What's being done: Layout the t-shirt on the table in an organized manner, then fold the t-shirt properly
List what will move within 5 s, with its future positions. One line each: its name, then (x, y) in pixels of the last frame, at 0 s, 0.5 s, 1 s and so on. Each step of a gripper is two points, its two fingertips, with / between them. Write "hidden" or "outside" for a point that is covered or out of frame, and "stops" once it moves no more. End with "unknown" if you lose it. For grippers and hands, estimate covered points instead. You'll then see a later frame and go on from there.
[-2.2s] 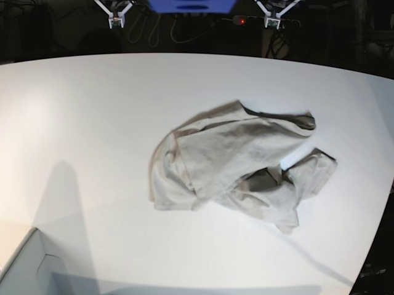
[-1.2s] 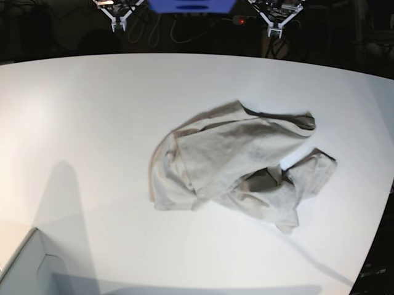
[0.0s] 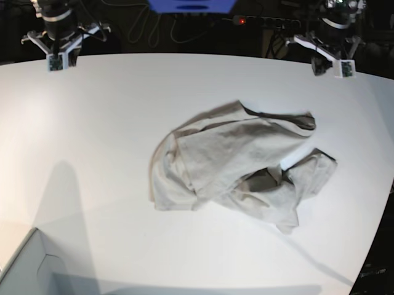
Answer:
light grey t-shirt: (236, 162) (236, 162) (236, 162) (236, 162) (226, 161) (214, 160) (173, 164) (172, 164) (172, 164) (173, 163) (188, 152)
robot's left gripper: (316, 69)/(316, 69) (336, 102)/(320, 107) (363, 103)/(347, 108) (385, 91)/(372, 99) (384, 92)/(371, 100) (377, 106)/(364, 115) (356, 112)/(324, 125) (277, 134)/(239, 139) (227, 143)/(192, 149) (212, 145)/(211, 145) (254, 123)/(253, 123)
robot's right gripper: (75, 63)/(74, 63) (125, 85)/(124, 85) (210, 103)/(188, 110) (228, 109)/(209, 118) (218, 125)/(213, 128) (129, 151)/(127, 151) (68, 152)/(65, 152) (54, 151)/(42, 148) (54, 138)/(43, 135) (51, 133)/(40, 131) (94, 143)/(82, 144)

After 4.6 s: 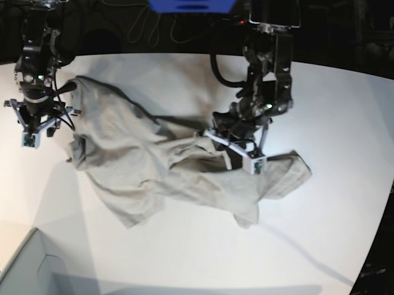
light grey t-shirt: (174, 163) (192, 149) (198, 144) (198, 144) (198, 144) (198, 144) (197, 144) (196, 142) (194, 139) (193, 138) (196, 155)
robot's left gripper: (221, 145)/(220, 145) (255, 119)/(254, 120) (255, 118)/(254, 119) (255, 123)/(254, 123) (254, 123)/(253, 123) (254, 123)/(253, 123) (254, 123)/(253, 123) (254, 123)/(253, 123) (255, 125)/(254, 125) (268, 122)/(241, 129) (292, 117)/(260, 127)
robot's right gripper: (52, 134)/(41, 132) (113, 142)/(100, 144) (137, 151)/(117, 157) (150, 137)/(148, 139) (130, 147)/(126, 149) (140, 141)/(119, 152) (140, 138)/(139, 138) (140, 114)/(140, 114) (210, 51)/(209, 52) (177, 74)/(177, 74) (172, 103)/(172, 103)

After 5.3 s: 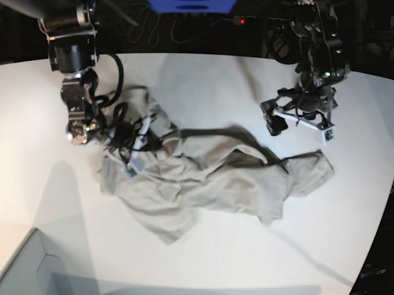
light grey t-shirt: (198, 171) (186, 173) (174, 175) (168, 176) (168, 176) (168, 177) (172, 182) (169, 180) (167, 178) (170, 177) (184, 169)
robot's left gripper: (305, 118)/(274, 130) (329, 128)/(300, 142) (334, 155)/(304, 170) (324, 135)/(296, 150) (319, 144)/(297, 162) (313, 181)/(312, 182) (298, 279)/(297, 280) (274, 263)/(255, 275) (309, 181)/(294, 192) (296, 180)/(293, 183) (336, 141)/(336, 142)
robot's right gripper: (155, 142)/(155, 142) (93, 174)/(93, 174) (64, 135)/(64, 136) (67, 112)/(66, 112) (66, 111)/(66, 111) (69, 104)/(69, 105) (66, 107)/(66, 108) (67, 101)/(67, 101) (67, 104)/(67, 104) (67, 102)/(66, 102) (56, 107)/(56, 107)

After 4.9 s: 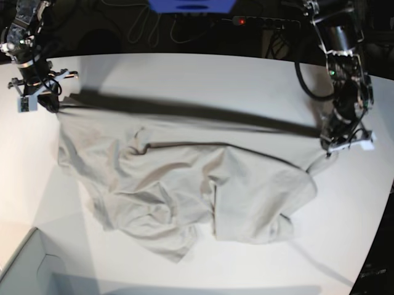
light grey t-shirt: (181, 172) (195, 157) (194, 156) (194, 155) (194, 165) (193, 193) (192, 221) (175, 246) (147, 269) (150, 256) (170, 212)
robot's left gripper: (327, 153)/(327, 153) (341, 106)/(341, 106) (341, 108)/(341, 109) (341, 112)/(341, 113) (341, 112)/(341, 113) (346, 119)/(346, 120) (328, 231)/(327, 231) outside outside (322, 256)/(322, 256) (322, 130)/(322, 130)
robot's right gripper: (55, 110)/(55, 110) (67, 92)/(66, 92) (83, 66)/(67, 70) (86, 84)/(68, 88) (101, 74)/(85, 77) (82, 111)/(81, 111) (38, 236)/(37, 236) outside outside (49, 227)/(48, 227) (76, 112)/(75, 112)

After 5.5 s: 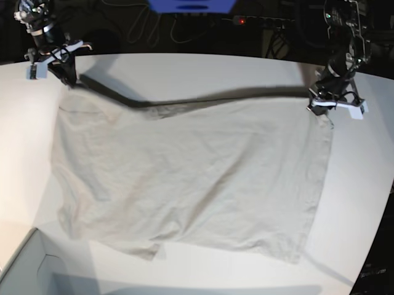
robot's left gripper: (318, 111)/(318, 112) (321, 98)/(311, 109) (325, 102)/(315, 114) (325, 107)/(315, 118) (326, 113)/(316, 125) stops
robot's right gripper: (72, 84)/(71, 84) (44, 80)/(29, 80) (77, 120)/(61, 123) (104, 83)/(88, 89) (109, 64)/(92, 73) (112, 70)/(96, 79) (106, 71)/(101, 74) (103, 68)/(102, 69) (109, 65)/(95, 73) (102, 70)/(101, 71) (98, 71)/(97, 72)

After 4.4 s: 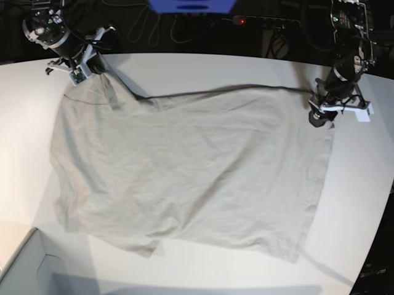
robot's right gripper: (102, 70)/(101, 71) (102, 71)/(101, 71) (100, 67)/(93, 72) (101, 69)/(89, 77) (99, 71)/(87, 79) (87, 79)/(75, 87) (99, 72)/(87, 80) (96, 74)/(93, 76) (95, 72)/(94, 73) (118, 55)/(117, 56) (129, 35)/(128, 35)

